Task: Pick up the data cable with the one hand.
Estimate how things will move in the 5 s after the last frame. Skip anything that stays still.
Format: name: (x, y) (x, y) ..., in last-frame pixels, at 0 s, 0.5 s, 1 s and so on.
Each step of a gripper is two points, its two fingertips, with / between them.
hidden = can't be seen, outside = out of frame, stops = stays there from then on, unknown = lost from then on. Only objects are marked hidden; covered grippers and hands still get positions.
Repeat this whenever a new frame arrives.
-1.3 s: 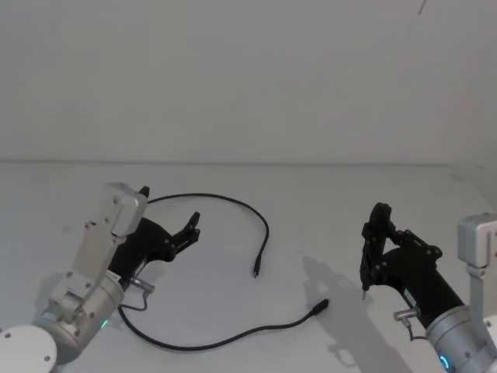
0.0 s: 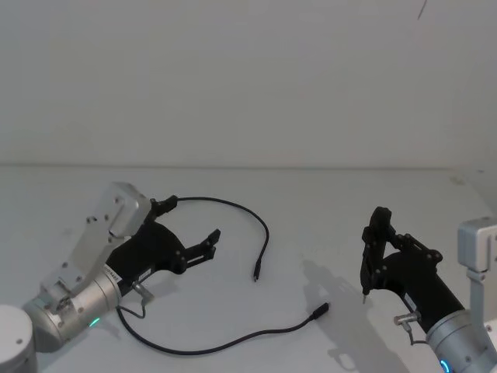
black data cable: (207, 275) (207, 275) (207, 275) (207, 275) (207, 275) (207, 275) (207, 275) (201, 269) (187, 253) (177, 243) (175, 240)
black screwdriver: (373, 251) (373, 251) (373, 251) (373, 251) (373, 251) (373, 251) (373, 251) (373, 251) (373, 250) (370, 243) (364, 228)
robot's left gripper: (178, 196)/(220, 231) (199, 221)/(230, 263) (217, 261)/(236, 308) (241, 299)/(250, 350) (252, 315)/(258, 366) (254, 328)/outside (255, 340)/(258, 363) (244, 338)/(246, 349) (214, 303)/(215, 307) (201, 284)/(202, 287) (200, 282)/(201, 285)
robot's right gripper: (369, 227)/(384, 223) (369, 227)/(384, 223) (369, 227)/(384, 223) (369, 227)/(384, 223) (369, 227)/(384, 223) (369, 227)/(384, 223) (369, 227)/(384, 223) (369, 227)/(384, 223) (369, 227)/(384, 223) (369, 227)/(384, 223) (366, 214)/(381, 211)

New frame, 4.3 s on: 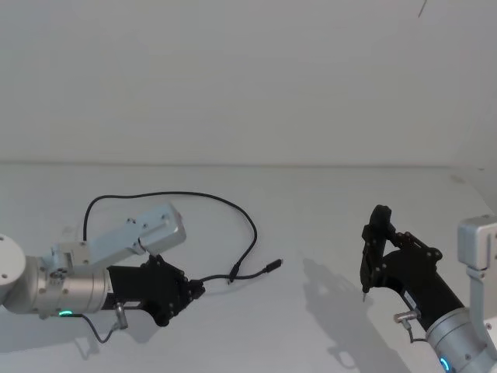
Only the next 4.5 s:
black screwdriver: (373, 249) (367, 234) (357, 219) (335, 210) (319, 209) (307, 206) (300, 208) stops
robot's right gripper: (369, 227)/(384, 223) (369, 224)/(384, 220) (356, 195)/(371, 194) (336, 186)/(351, 186) (320, 182)/(334, 182) (308, 178)/(322, 179) (300, 182)/(314, 183) stops

